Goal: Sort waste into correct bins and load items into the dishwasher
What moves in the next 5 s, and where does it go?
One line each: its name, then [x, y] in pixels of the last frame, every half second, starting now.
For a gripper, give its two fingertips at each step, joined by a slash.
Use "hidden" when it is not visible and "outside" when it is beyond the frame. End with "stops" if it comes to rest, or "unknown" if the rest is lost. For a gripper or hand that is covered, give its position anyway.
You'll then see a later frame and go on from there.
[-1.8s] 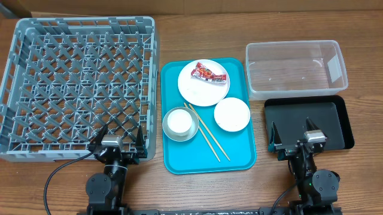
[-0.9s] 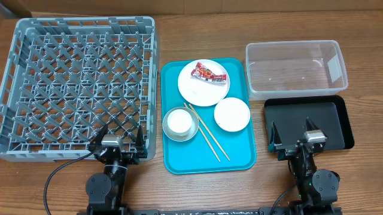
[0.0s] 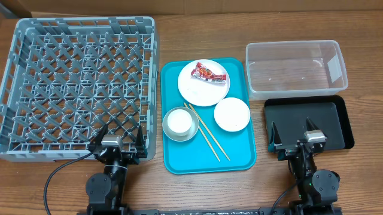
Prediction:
crumpled white napkin: [195, 92] [195, 92] [195, 92] [195, 92] [195, 92] [195, 92] [195, 92] [195, 92] hidden [232, 43] [256, 66]
robot's left gripper: [108, 126]/[140, 127] [108, 126]/[139, 127] [99, 132]/[132, 130] [99, 124]/[133, 122] [106, 119]/[139, 117] [108, 117]/[141, 115] stops
robot's right gripper: [273, 123]/[305, 119] [273, 124]/[303, 122] [272, 122]/[301, 120] [261, 105]/[289, 106] [261, 95]/[291, 100] [230, 75]/[256, 71] [199, 85]/[222, 78] [192, 98]/[208, 92] [200, 97]/[202, 97] [216, 71]/[216, 71] [269, 64]/[277, 66]

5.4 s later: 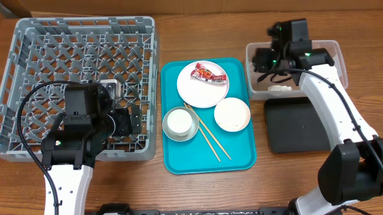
red wrapper: [208, 75] [208, 75] [208, 75] hidden hidden hidden [217, 54] hidden hidden hidden [269, 79]
robot's right gripper: [250, 59]/[265, 60] [204, 82]/[222, 68] [204, 88]/[218, 76] [206, 89]/[217, 81] [211, 89]/[221, 81] [220, 84]/[220, 84] [224, 68]/[224, 68] [278, 56]/[278, 56] [272, 62]/[286, 65] [234, 89]/[248, 88] [214, 121]/[224, 118]

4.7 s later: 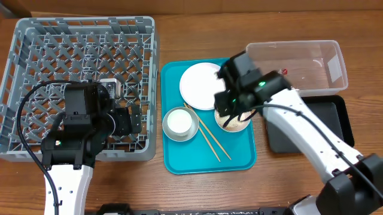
pale pink bowl: [232, 115] [232, 115] [232, 115] hidden hidden [239, 122] [259, 106] [282, 106] [279, 107] [288, 107] [301, 107]
white rice: [231, 116] hidden hidden hidden hidden hidden hidden [286, 112] [284, 115] [293, 119] [306, 127]
robot's right gripper: [216, 108]/[229, 105] [217, 124]/[224, 122] [220, 131]/[226, 129] [223, 131]/[225, 130] [225, 130]/[226, 130] [226, 128]/[226, 128] [246, 102]/[246, 102] [276, 97]/[276, 97] [276, 102]/[276, 102] [292, 97]/[292, 97] [306, 101]/[306, 101]

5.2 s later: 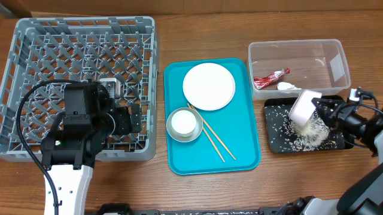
pale pink bowl: [305, 107] [314, 105] [316, 105] [296, 97] [254, 75] [219, 74] [214, 86] stops
white cup: [184, 123] [184, 123] [184, 123] [184, 123] [184, 123] [184, 123] [184, 123] [184, 123] [184, 123] [184, 123] [191, 118]
robot's right gripper: [311, 101]/[311, 101] [325, 99]/[325, 99] [327, 99]/[327, 99] [307, 93]/[307, 93] [245, 76]/[245, 76] [211, 83]/[211, 83] [205, 94]/[213, 90] [200, 94]/[211, 91] [191, 114]/[202, 111] [193, 120]/[200, 119] [199, 123]/[199, 123]

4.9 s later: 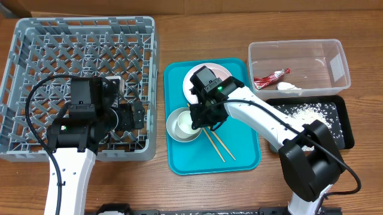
white cup: [188, 123] [211, 85] [196, 80] [193, 79] [193, 78] [188, 76] [177, 72] [167, 69] [132, 82] [90, 100] [83, 111]
robot's left gripper: [112, 113]/[144, 111] [118, 109]/[148, 107] [165, 81]/[180, 86] [184, 79]/[186, 90] [198, 81]/[200, 90] [198, 80]/[200, 88] [195, 75]/[200, 81] [168, 73]/[177, 75] [103, 101]/[120, 95] [78, 118]/[97, 109] [73, 124]/[91, 114]
robot's right gripper: [198, 123]/[199, 123] [218, 89]/[218, 89] [209, 81]/[209, 81] [203, 80]/[203, 80] [203, 80]/[203, 80] [202, 80]/[203, 80] [204, 78]/[206, 79] [223, 79]/[230, 81] [249, 91]/[263, 93] [253, 93]/[268, 94] [254, 97]/[268, 99]

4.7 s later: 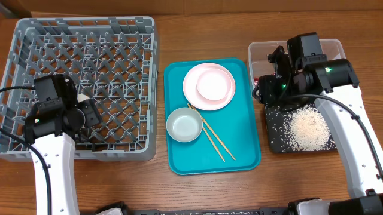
white cup: [82, 106] [83, 113] [84, 120] [84, 122] [85, 124] [86, 124] [86, 124] [86, 124] [86, 124] [85, 122] [83, 120]
robot's left gripper: [75, 121]/[94, 113] [74, 126]/[92, 115] [76, 132]/[91, 119] [76, 131]/[91, 118] [71, 129]/[94, 110] [74, 118]/[83, 111] [88, 122]/[90, 121] [82, 120]/[82, 120] [84, 123]/[84, 123] [76, 121]/[79, 119] [60, 117]/[72, 109]

